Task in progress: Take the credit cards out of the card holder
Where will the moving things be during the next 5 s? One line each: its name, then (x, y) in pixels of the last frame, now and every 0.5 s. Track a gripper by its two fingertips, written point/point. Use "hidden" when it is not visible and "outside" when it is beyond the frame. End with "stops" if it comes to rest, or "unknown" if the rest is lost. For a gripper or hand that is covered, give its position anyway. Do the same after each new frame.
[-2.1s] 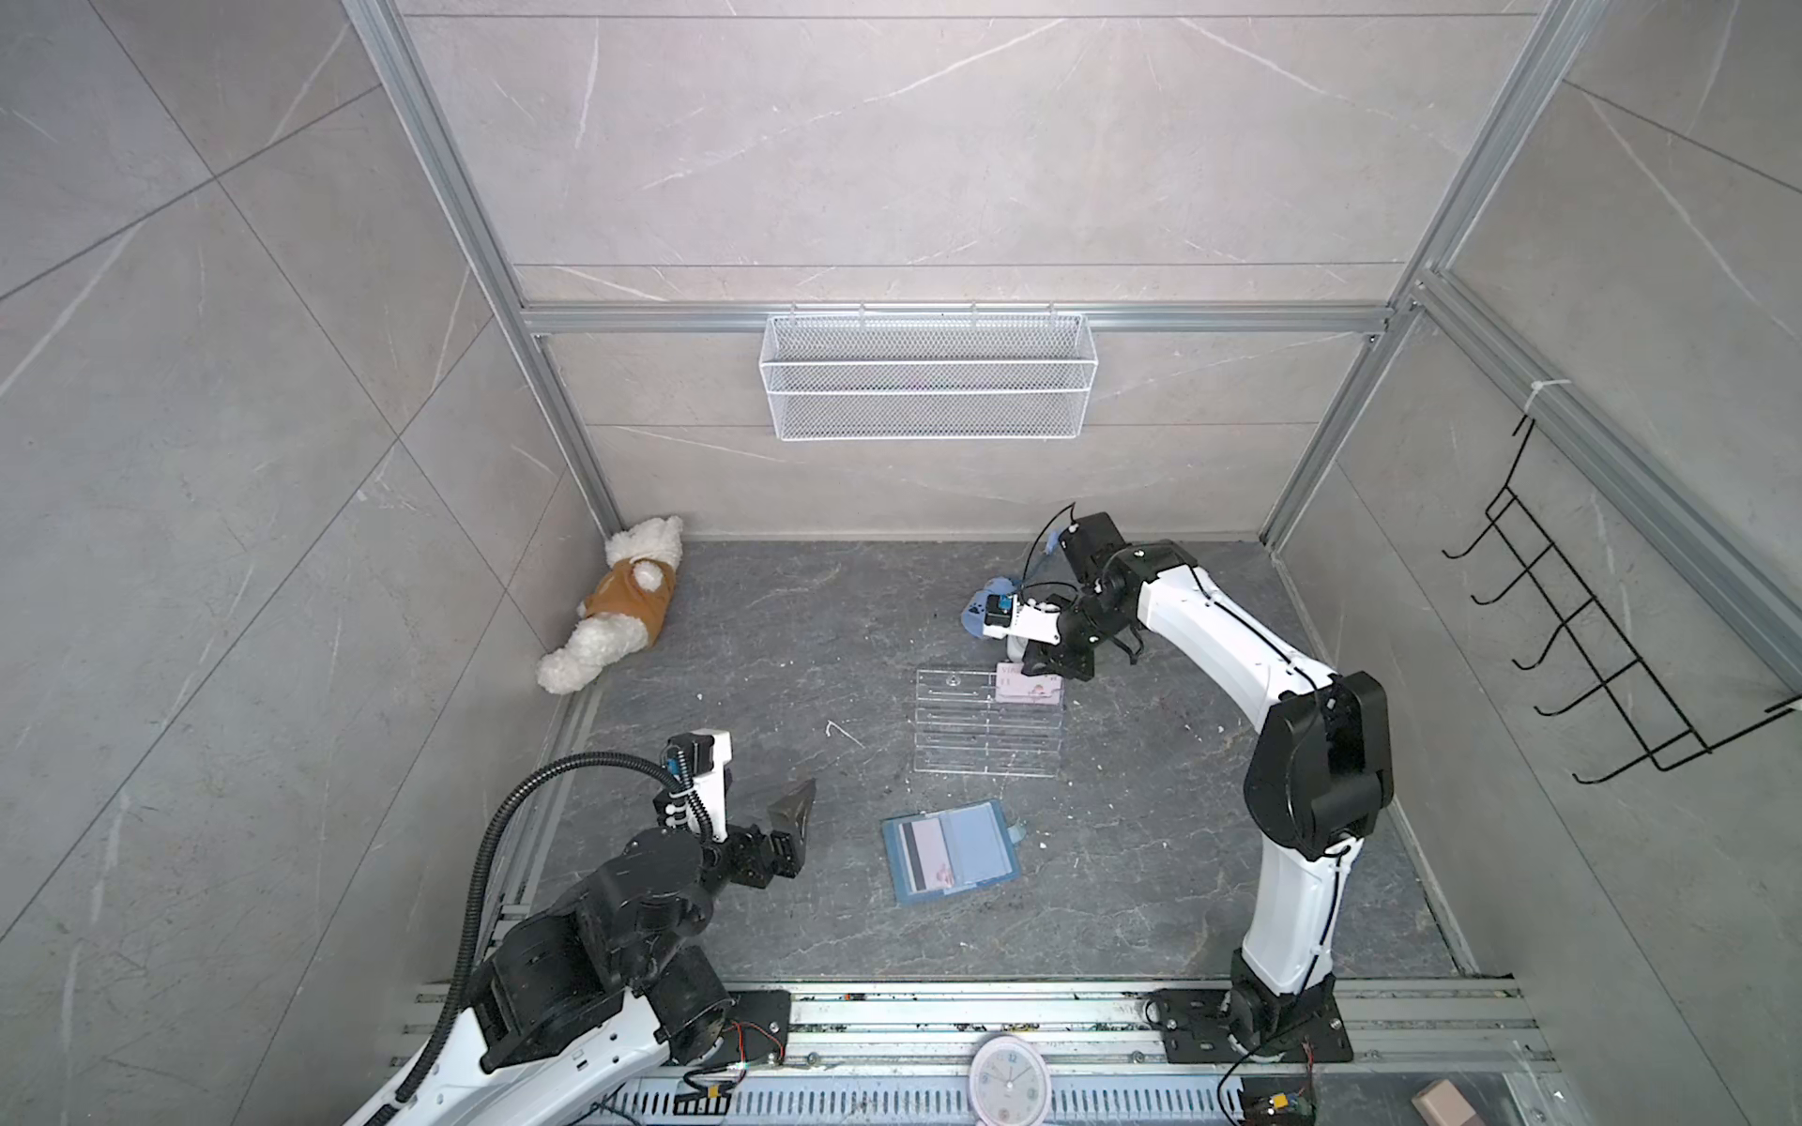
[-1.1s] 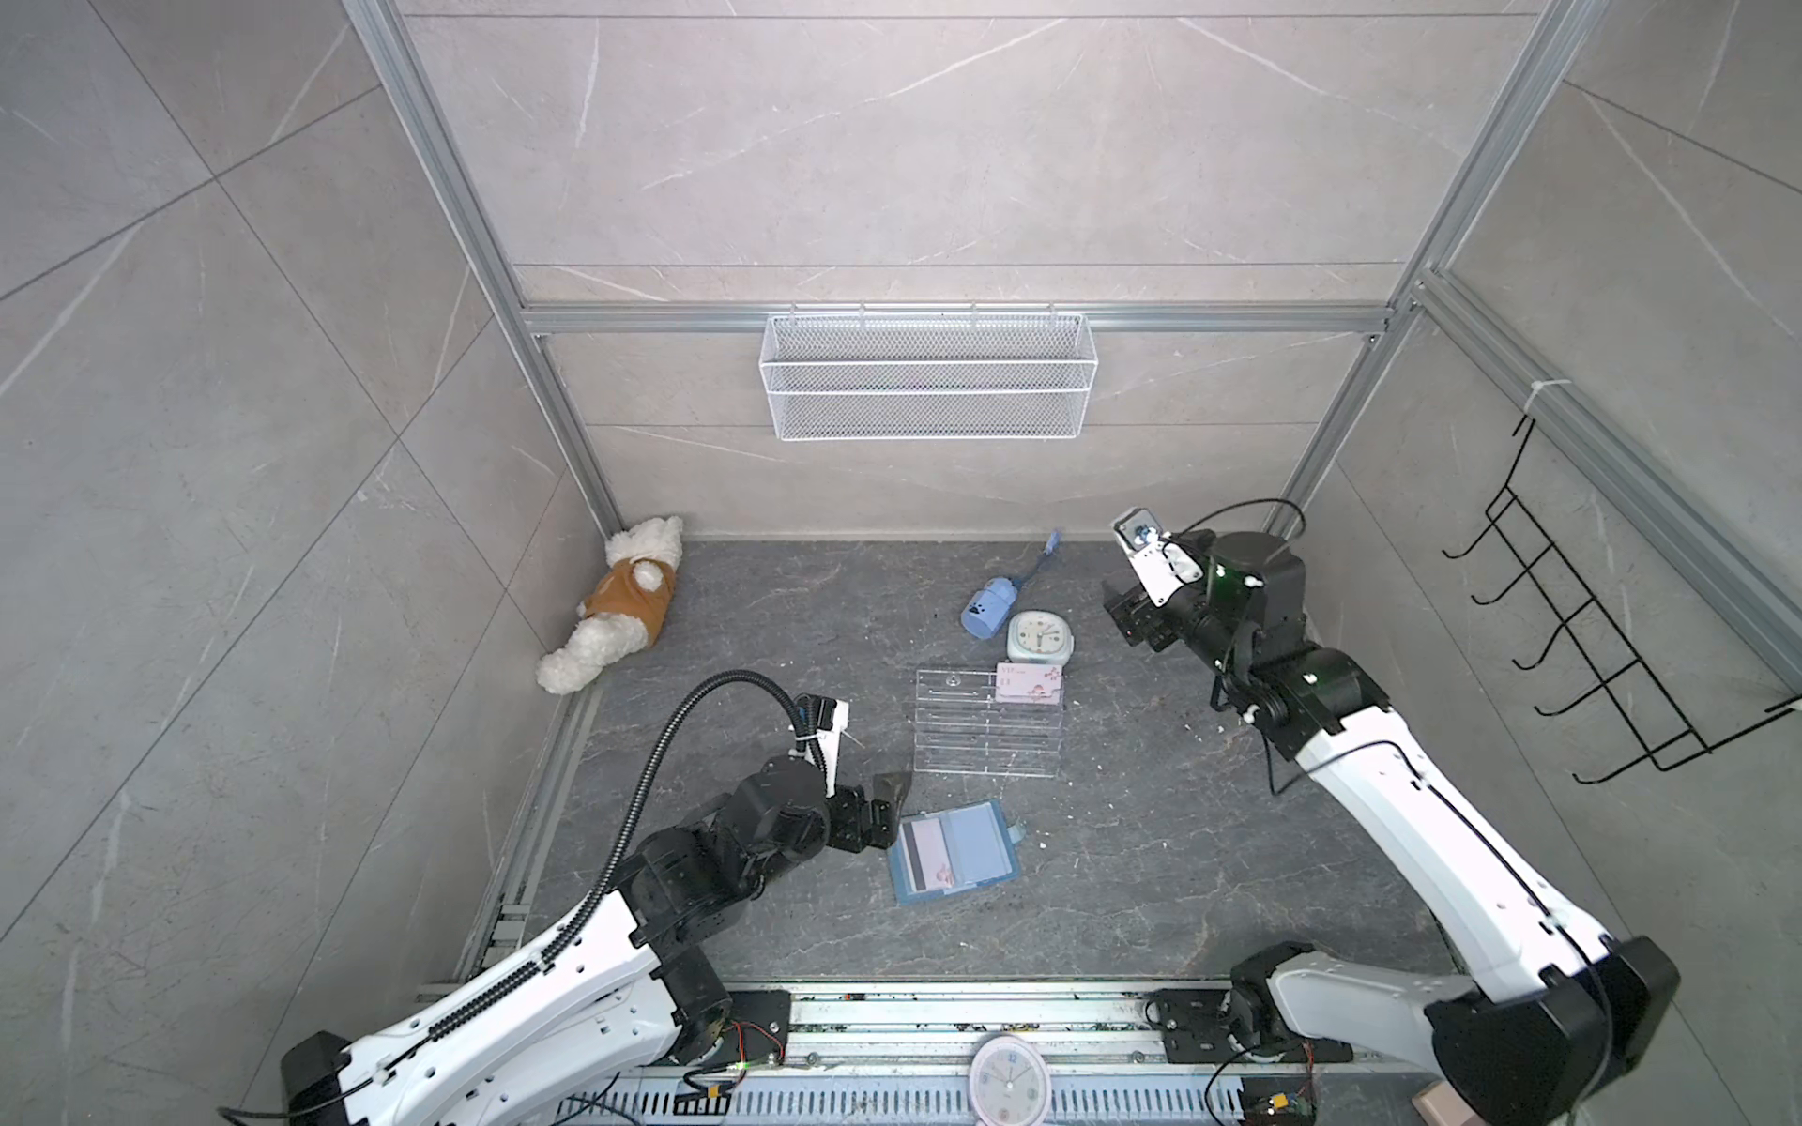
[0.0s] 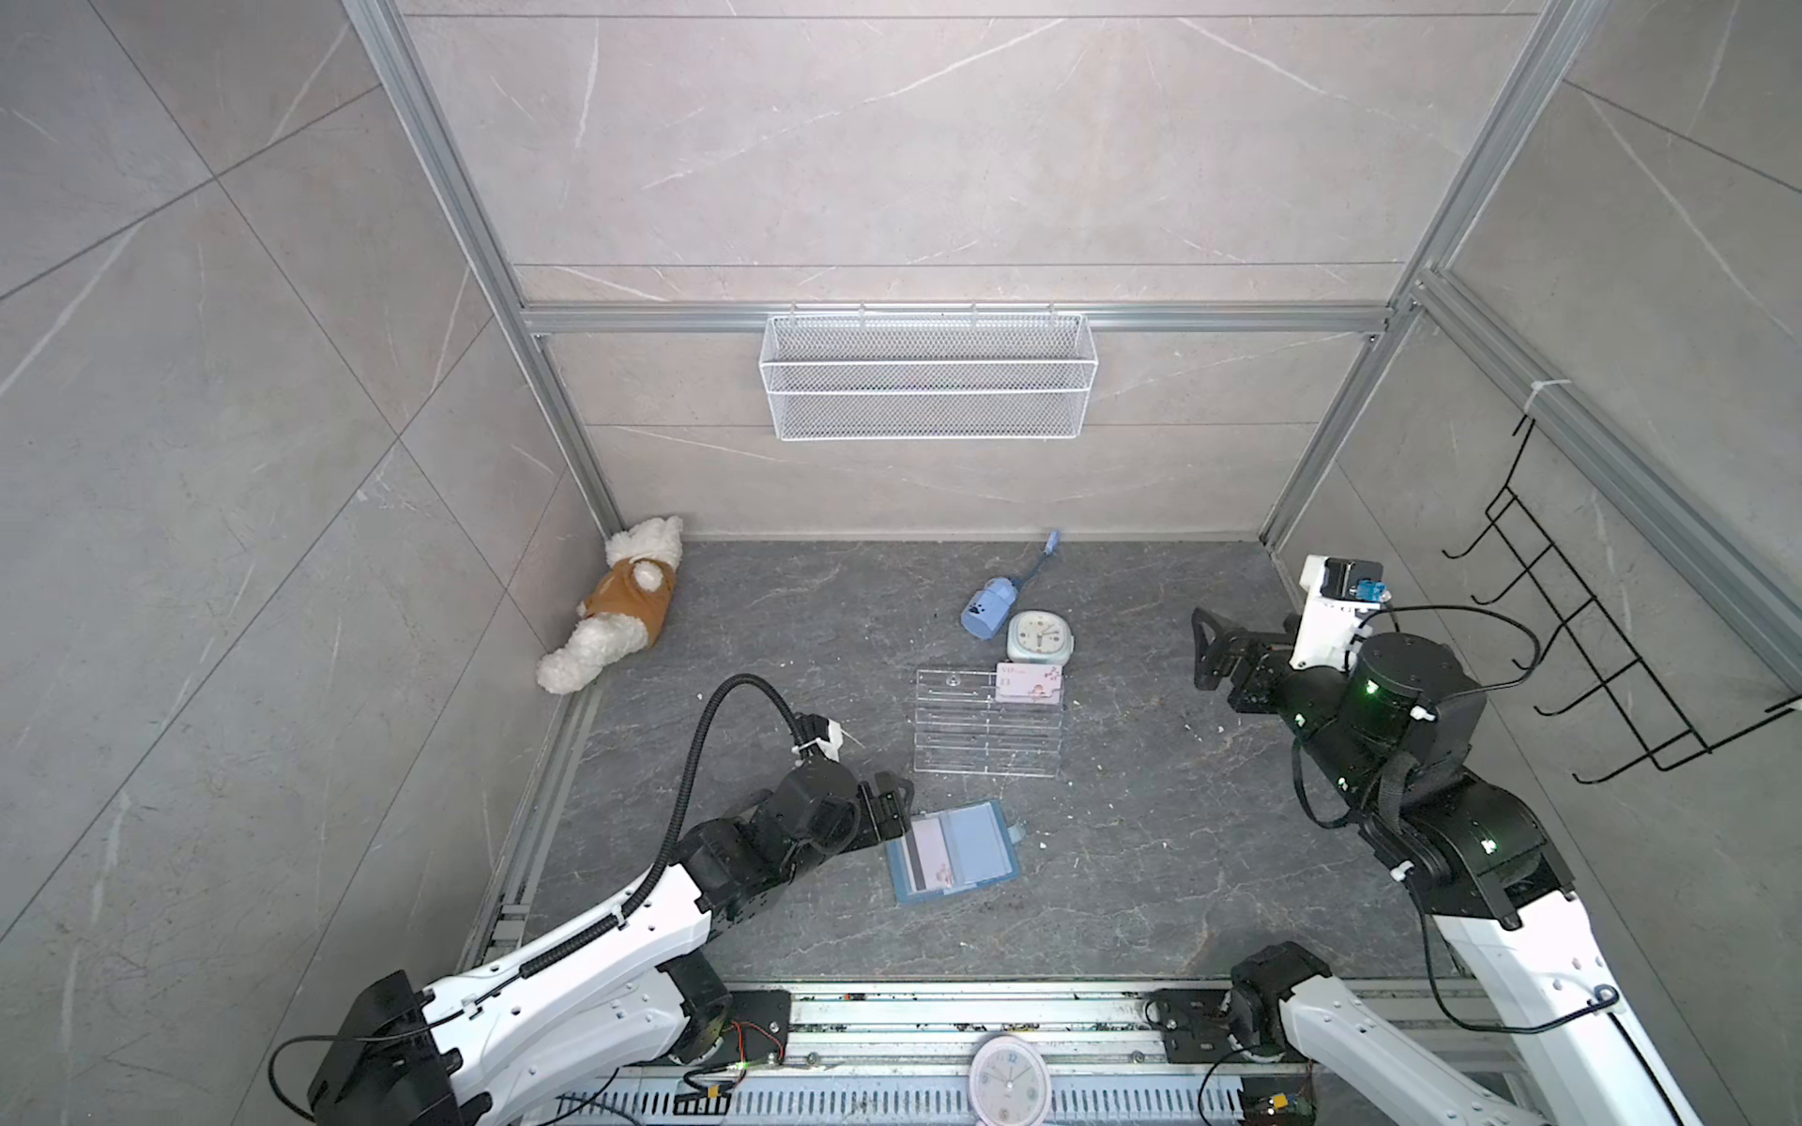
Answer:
robot's left gripper: (845, 805)/(909, 788) (834, 833)/(888, 800) (845, 851)/(889, 811) (850, 860)/(889, 818) (863, 858)/(895, 821) (875, 860)/(896, 835) (884, 866)/(899, 848) (897, 860)/(900, 856) (898, 853)/(900, 852) (902, 843)/(903, 842) (912, 836)/(913, 835)
robot's right gripper: (1198, 612)/(1286, 617) (1158, 679)/(1231, 686) (1103, 744)/(1163, 755) (1056, 771)/(1098, 786) (1007, 812)/(1037, 818) (976, 839)/(997, 840) (974, 839)/(988, 840) (981, 854)/(993, 855) (985, 855)/(997, 856) (1000, 846)/(1013, 848) (1000, 858)/(1012, 860)

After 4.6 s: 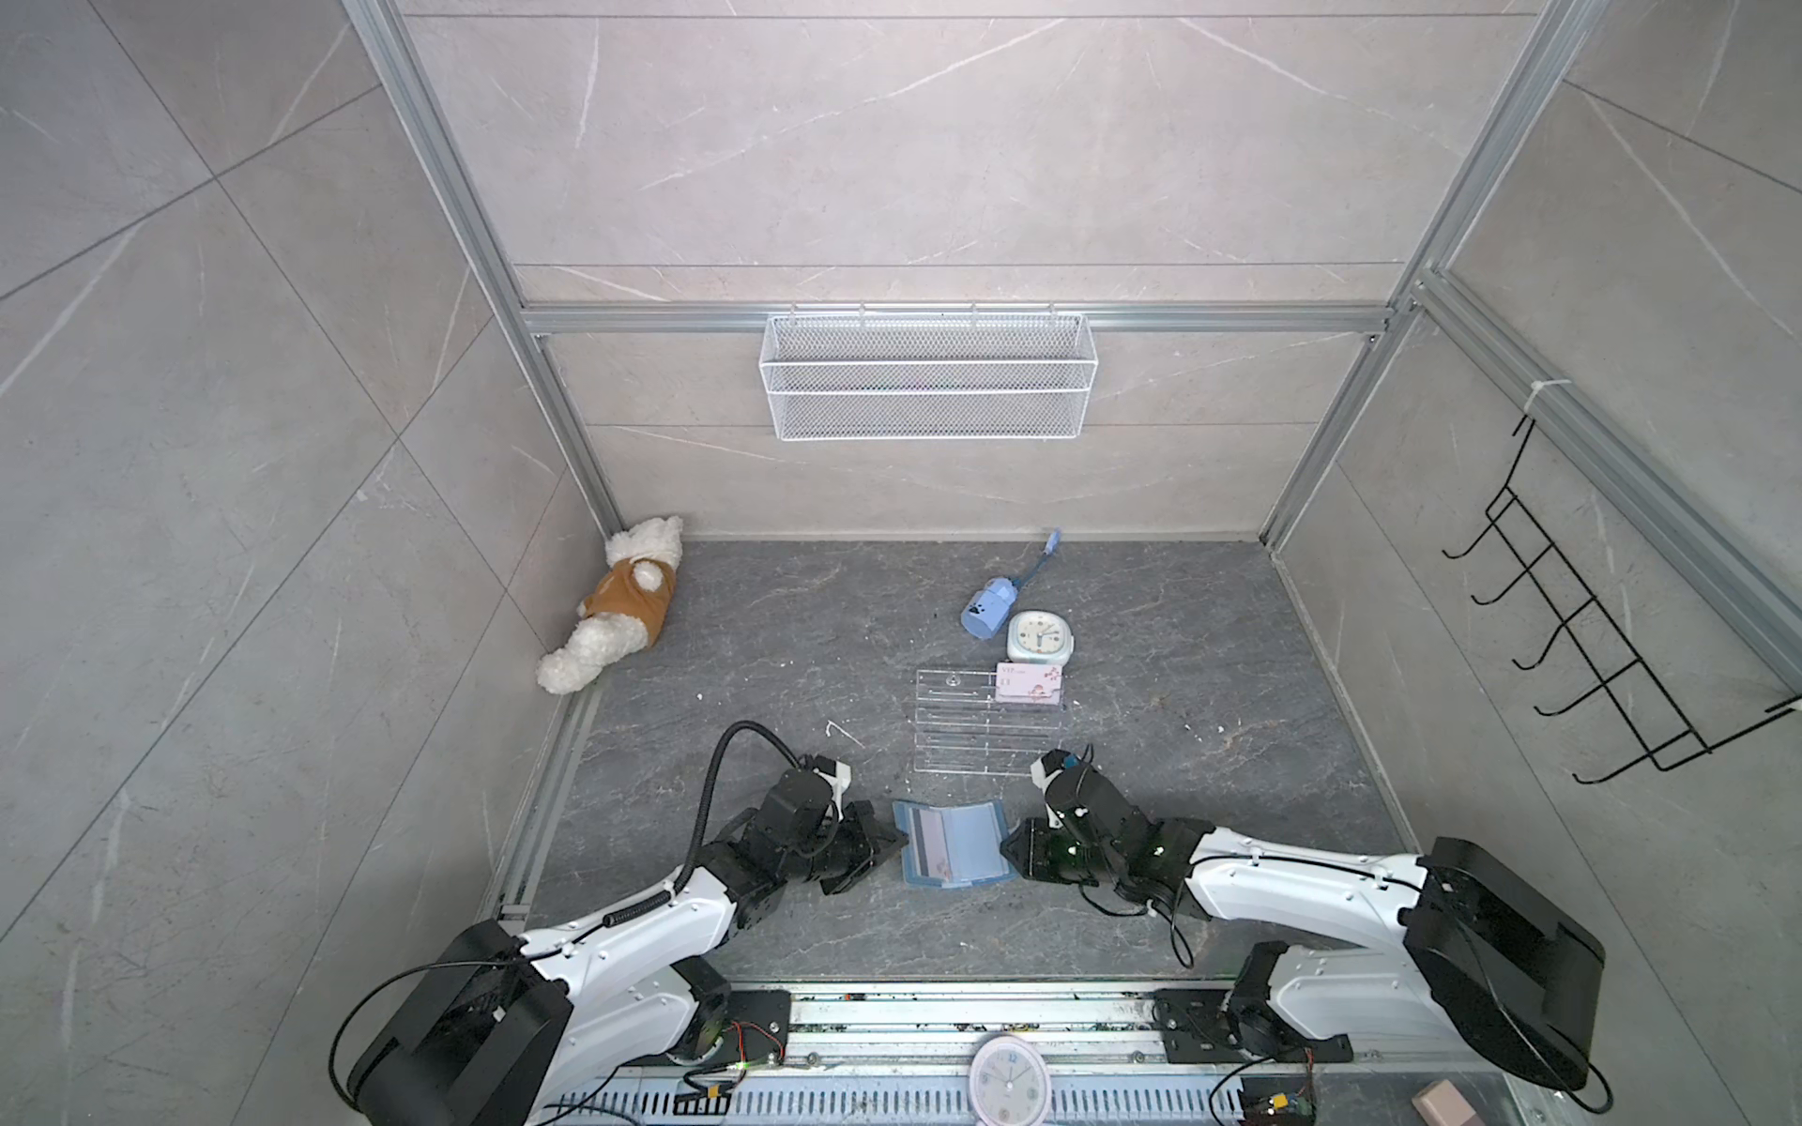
robot's left gripper: (902, 841)/(905, 839) (915, 833)/(917, 831) (939, 824)/(941, 822) (922, 831)/(924, 830) (884, 847)/(903, 840) (862, 815)/(905, 797) (896, 798)/(940, 774) (943, 826)/(981, 803) (919, 857)/(956, 831) stops
robot's right gripper: (1002, 848)/(1014, 850) (998, 857)/(1010, 859) (996, 857)/(1007, 859) (997, 857)/(1008, 859) (1000, 859)/(1012, 861) (1006, 839)/(1039, 842) (1049, 790)/(1111, 783) (1035, 792)/(1093, 781) (1000, 797)/(1038, 795) (986, 820)/(997, 821) (978, 835)/(988, 836)

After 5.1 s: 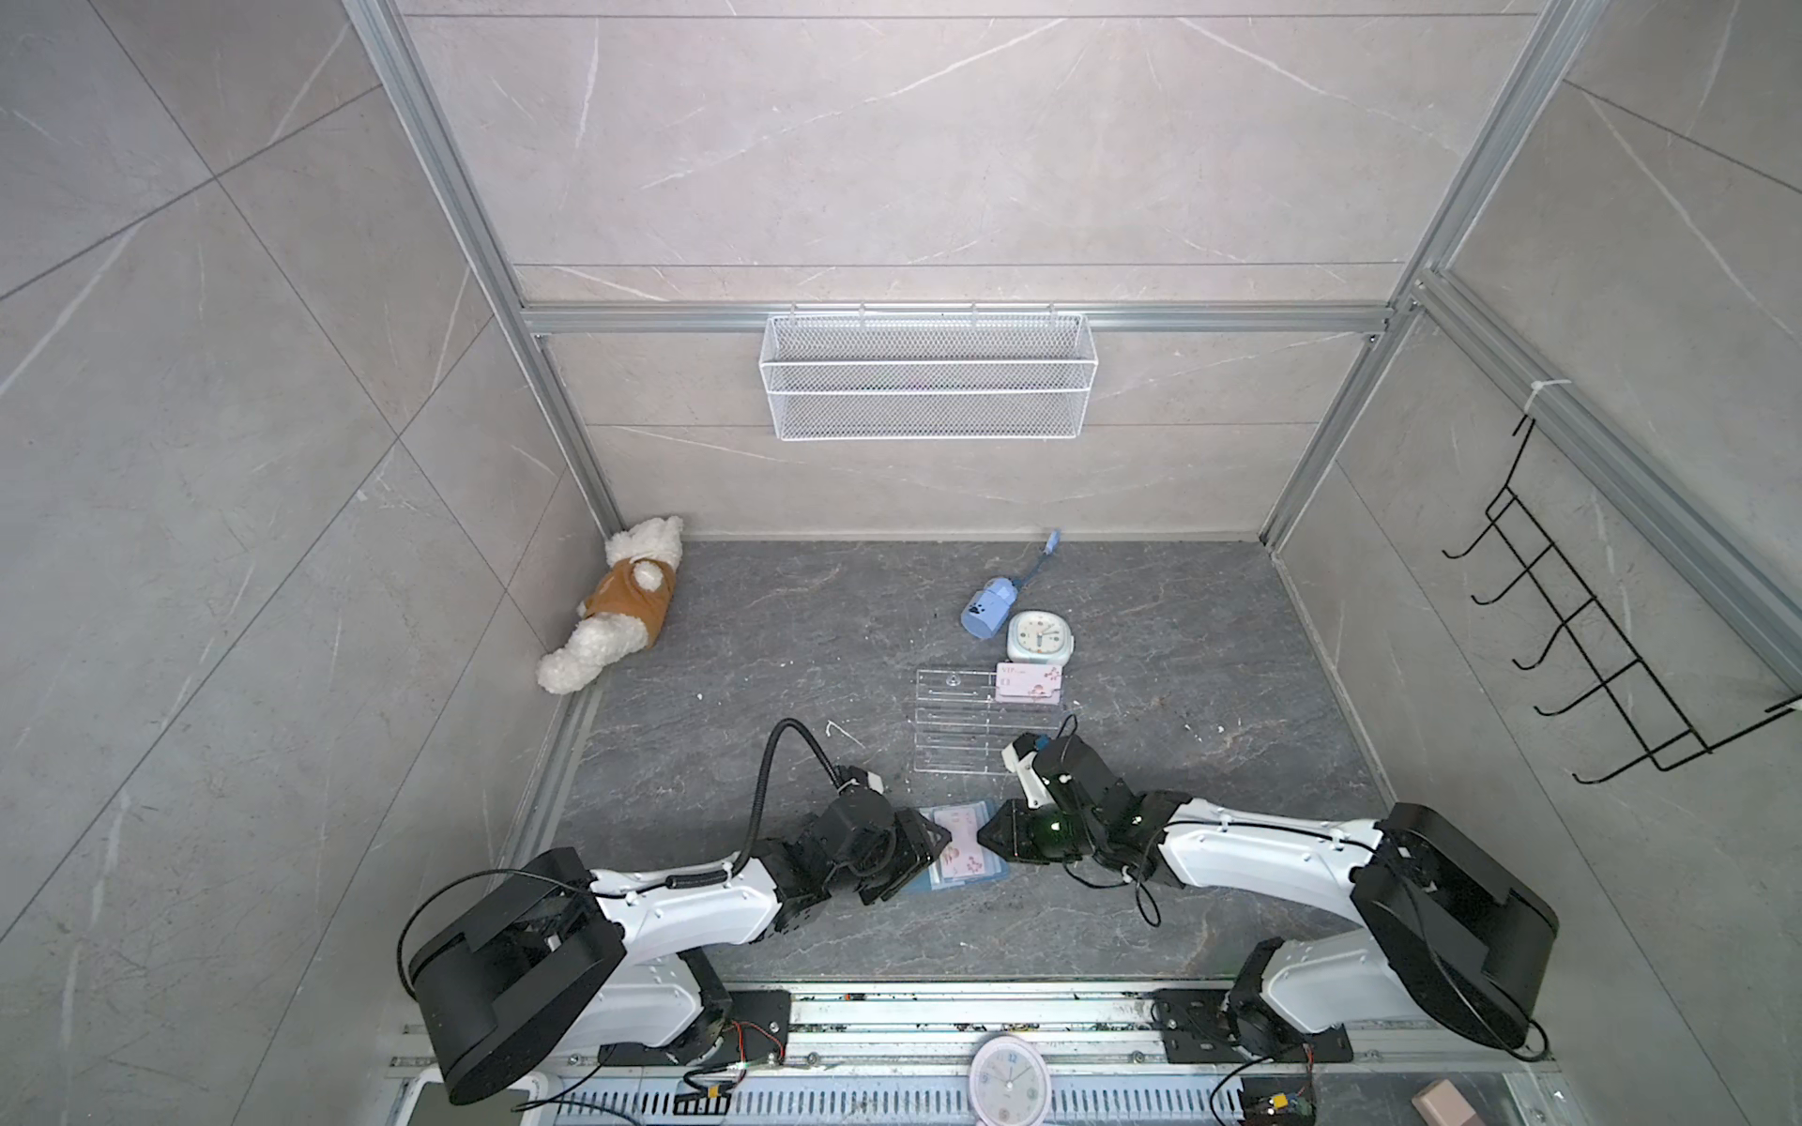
pink credit card: (960, 842) (955, 842) (952, 842) (950, 842) (946, 842) (941, 844) (931, 842) (915, 838) (921, 815) (951, 782) (1011, 738)
robot's left gripper: (921, 859)/(948, 836) (927, 857)/(946, 838) (930, 853)/(941, 843) (936, 848)/(937, 846) (931, 849)/(933, 847) (918, 856)/(933, 843) (926, 855)/(931, 851) (915, 847)/(917, 845) (898, 819)/(900, 818) (920, 800)/(922, 799) (1005, 743)/(1007, 742)
robot's right gripper: (978, 838)/(987, 839) (973, 847)/(979, 848) (969, 846)/(975, 847) (969, 847)/(974, 848) (970, 847)/(974, 848) (969, 847)/(973, 848) (968, 847)/(972, 848) (969, 848)/(973, 849) (956, 825)/(973, 827) (1003, 755)/(1051, 757) (1064, 712)/(1109, 723)

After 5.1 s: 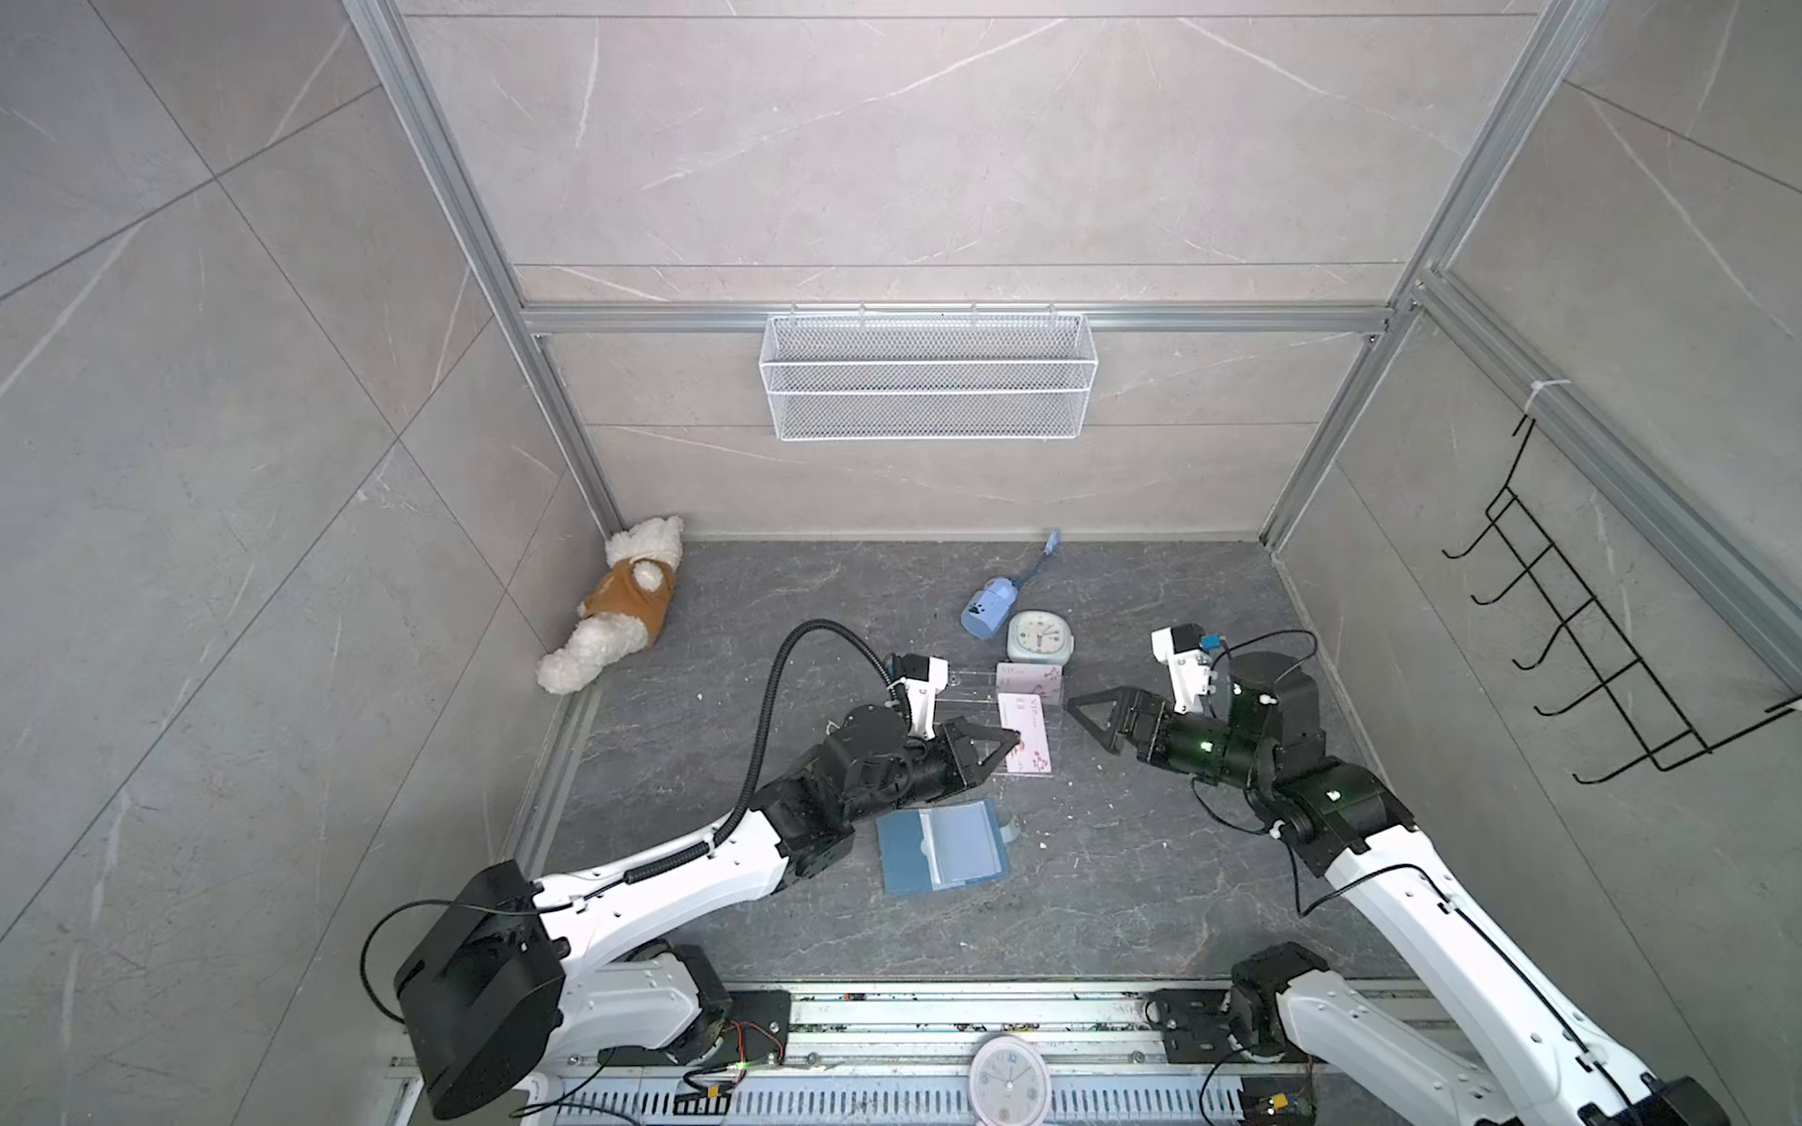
pink credit card: (1022, 732) (1062, 707) (1079, 696) (1084, 692) (1084, 701) (1088, 714) (1095, 714) (1093, 688) (1072, 662) (1045, 660) (1034, 666)
robot's left gripper: (1014, 739)/(1016, 738) (1052, 710)/(1053, 708) (1066, 701)/(1067, 700) (1073, 698)/(1073, 697) (1000, 709)/(1027, 687) (880, 683)/(948, 679) (829, 692)/(904, 701) (820, 709)/(895, 721) (816, 718)/(891, 730) stops
robot's right gripper: (1069, 705)/(1110, 718) (1092, 661)/(1101, 679) (1088, 668)/(1089, 679) (1088, 679)/(1088, 680) (1086, 688)/(1086, 689) (1088, 701)/(1088, 701) (1095, 708)/(1096, 709) (1093, 675)/(1095, 674) (1068, 654)/(1069, 652) (1040, 665)/(1041, 663) (1032, 665)/(1033, 663)

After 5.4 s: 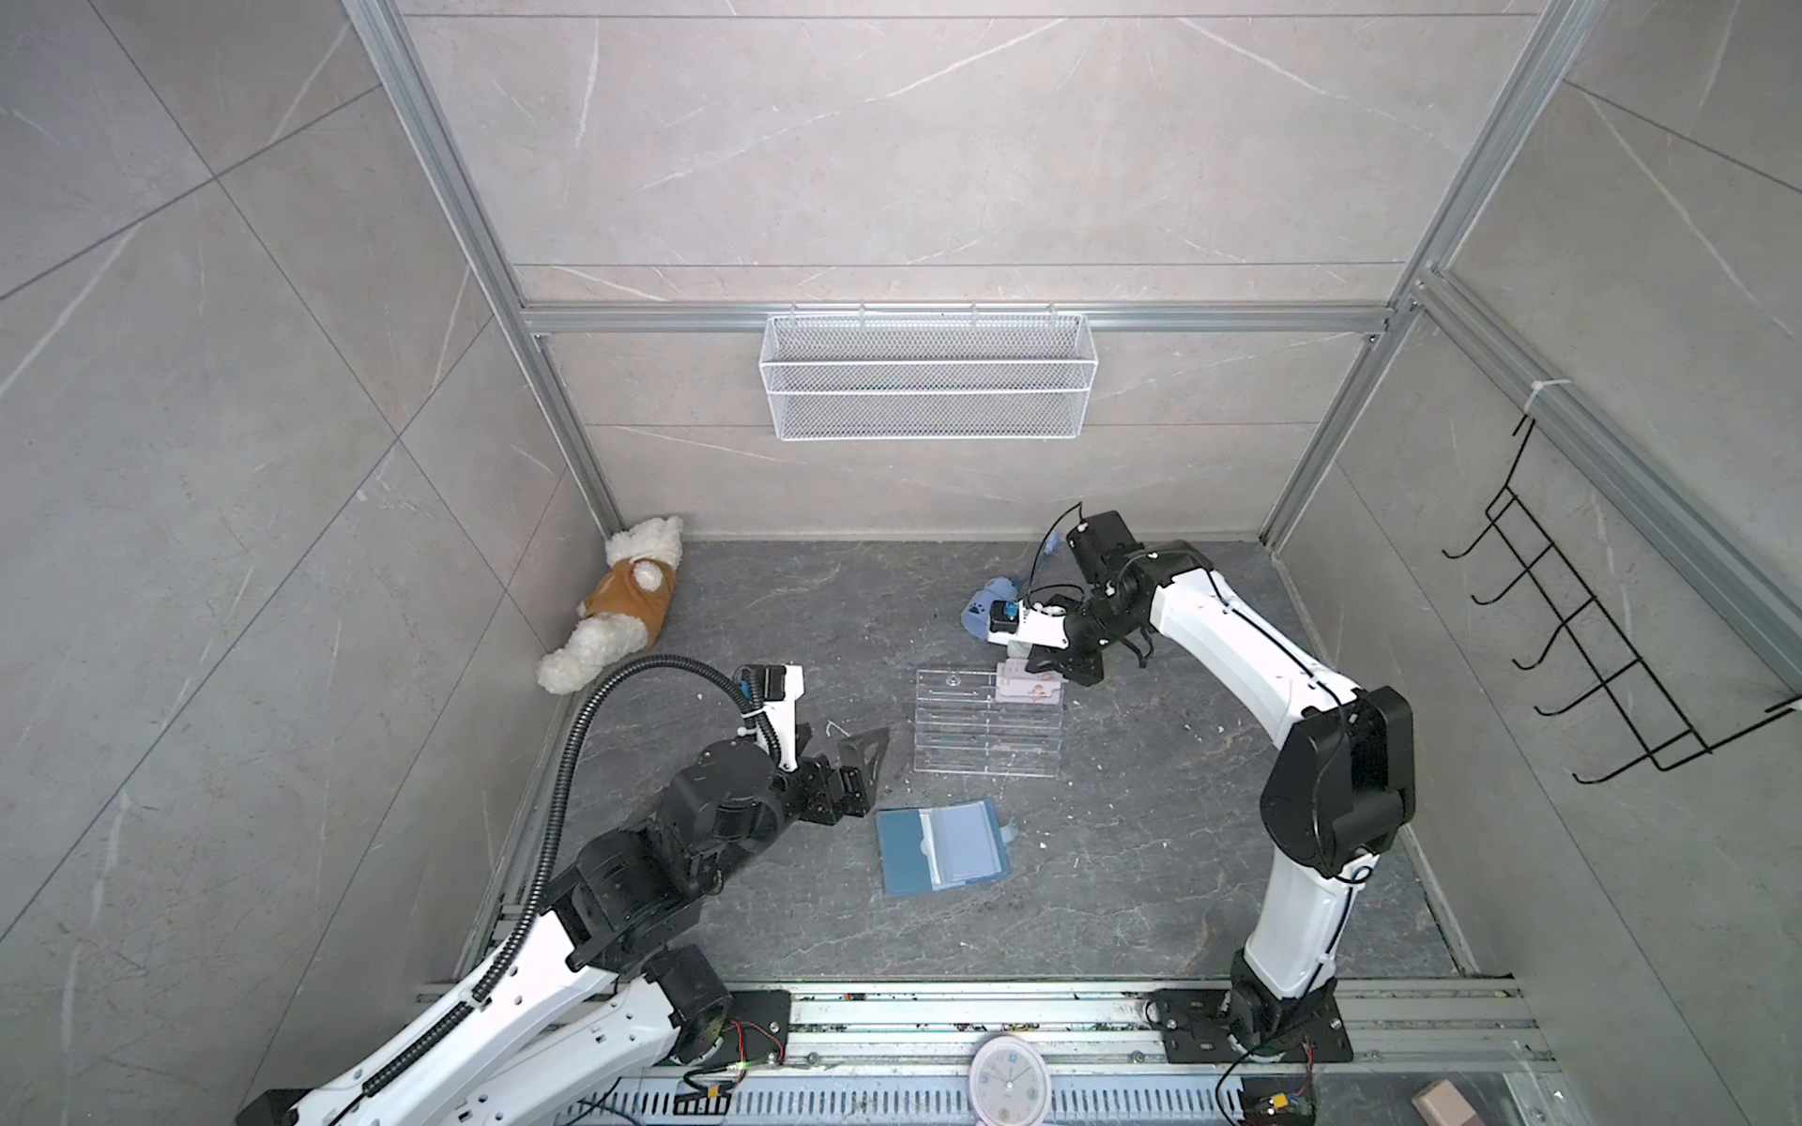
robot's left gripper: (811, 728)/(885, 735) (809, 730)/(882, 737) (808, 730)/(882, 737) (808, 733)/(882, 740) (810, 735)/(883, 741) (817, 745)/(889, 748) (812, 757)/(883, 757) (761, 744)/(839, 747) (729, 739)/(814, 741) (712, 734)/(798, 728) (689, 731)/(773, 716)
robot's right gripper: (1030, 670)/(1030, 668) (1027, 670)/(1027, 668) (1025, 675)/(1025, 673) (1024, 677)/(1024, 676) (1023, 673)/(1023, 664) (1030, 657)/(1032, 637) (1064, 625)/(1085, 577) (1085, 639)/(1141, 575) (1129, 660)/(1206, 621) (1182, 667)/(1270, 664) (1200, 666)/(1289, 674)

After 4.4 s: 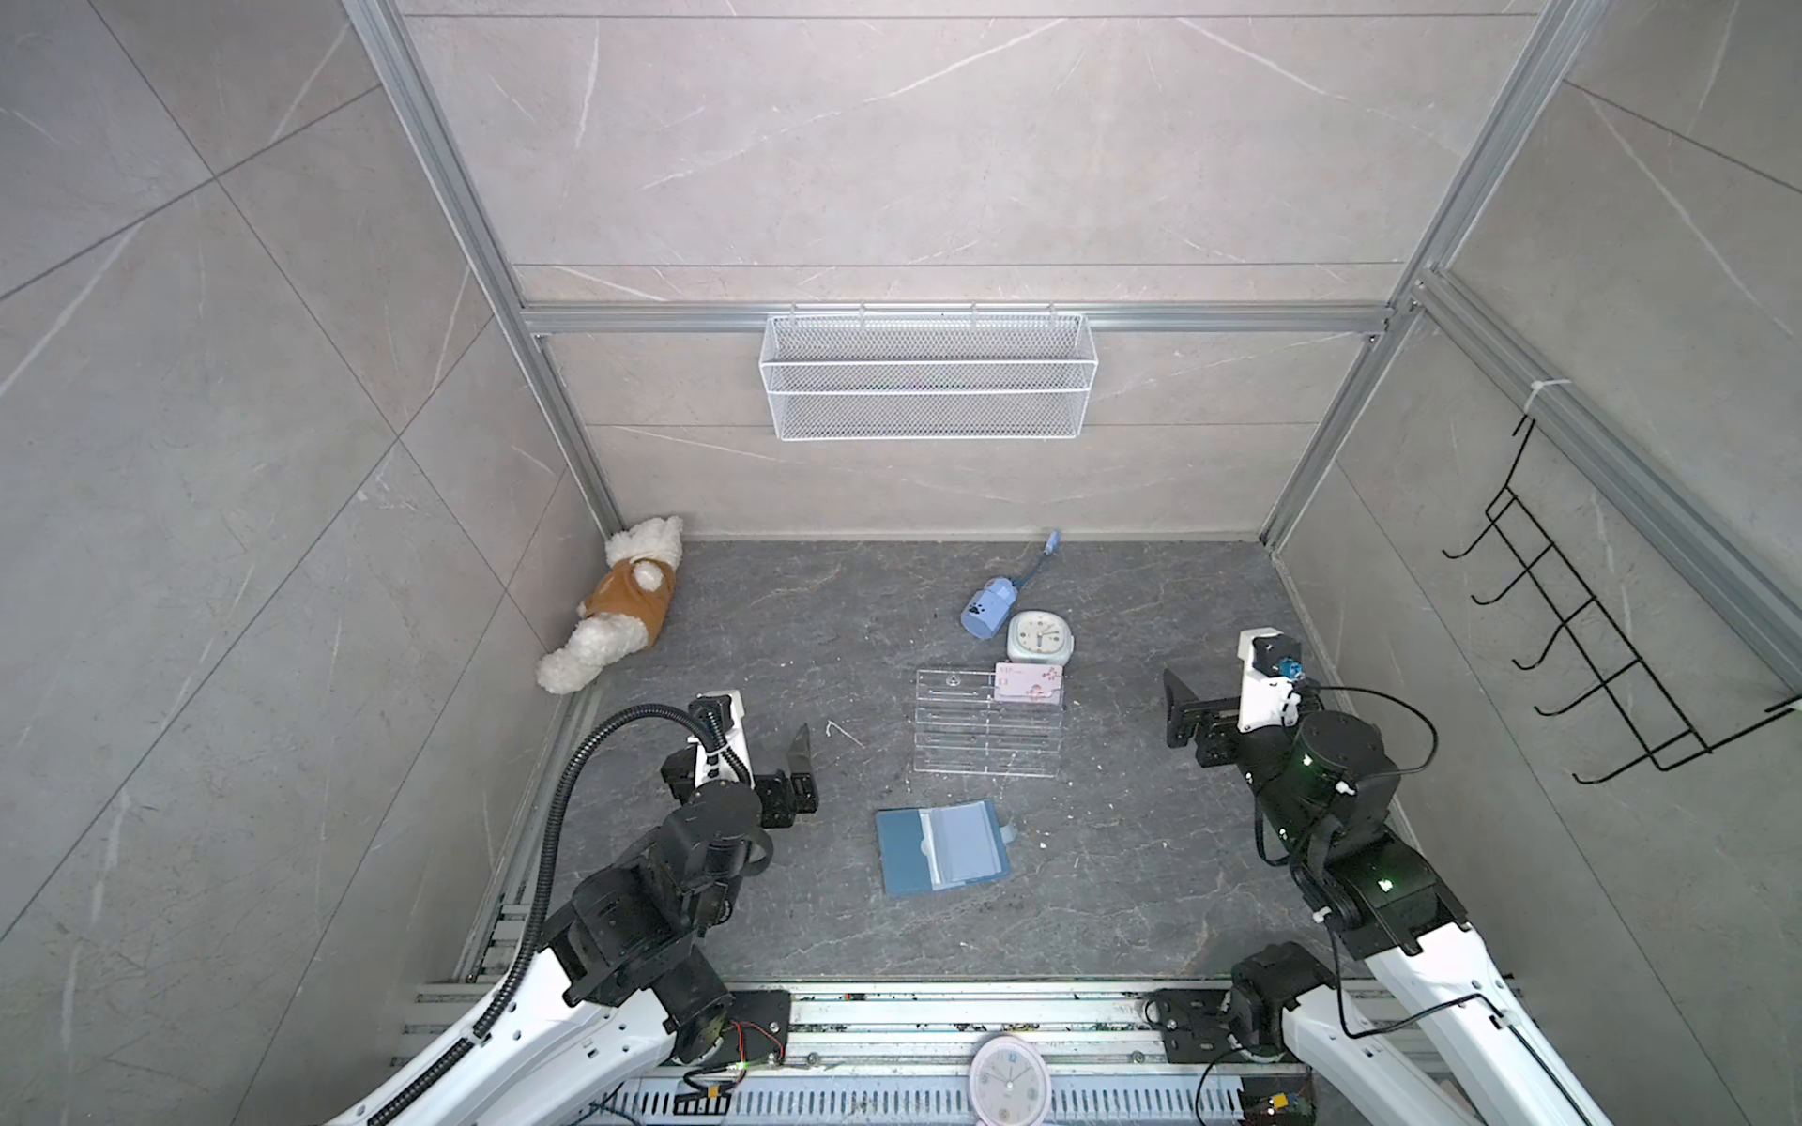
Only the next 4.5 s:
robot's left gripper: (719, 735)/(805, 731) (686, 731)/(771, 716) (686, 723)/(770, 711) (647, 738)/(724, 717) (645, 736)/(719, 716) (670, 725)/(741, 713) stops
robot's right gripper: (1168, 672)/(1253, 661) (1199, 666)/(1289, 672) (1182, 677)/(1267, 684) (1145, 705)/(1222, 708) (1149, 705)/(1223, 711) (1171, 703)/(1241, 716) (1170, 685)/(1238, 697) stops

